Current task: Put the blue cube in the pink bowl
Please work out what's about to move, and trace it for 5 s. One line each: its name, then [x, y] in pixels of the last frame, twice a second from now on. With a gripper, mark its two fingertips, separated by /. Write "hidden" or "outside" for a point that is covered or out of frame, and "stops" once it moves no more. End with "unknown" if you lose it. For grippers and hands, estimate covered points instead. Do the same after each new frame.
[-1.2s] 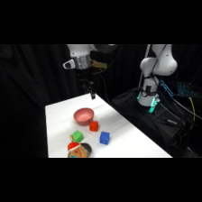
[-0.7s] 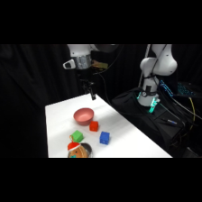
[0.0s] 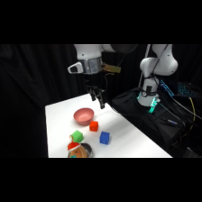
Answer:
gripper: [94, 100]/[103, 107] [96, 106]/[103, 116] [98, 111]/[103, 122] [104, 117]/[107, 129] [109, 123]/[109, 135] [111, 127]/[110, 139] [111, 129]/[109, 142] [108, 131]/[106, 142] [107, 132]/[104, 144] [107, 135]/[105, 146] [107, 137]/[106, 144]

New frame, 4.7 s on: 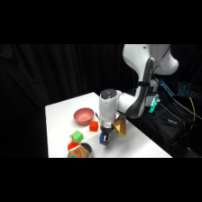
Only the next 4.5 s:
blue cube: [104, 138] [106, 137] [105, 124] [100, 112] [91, 104] [86, 101] [85, 104] [85, 109] [85, 113] [86, 116]
gripper: [107, 137]/[106, 144] [108, 136]/[107, 142] [108, 124]/[107, 130] [102, 111]/[101, 116] [93, 102]/[92, 107] [88, 99]/[86, 103] [88, 104]/[86, 108] [87, 109]/[85, 113] [87, 112]/[84, 116] [85, 109]/[81, 116]

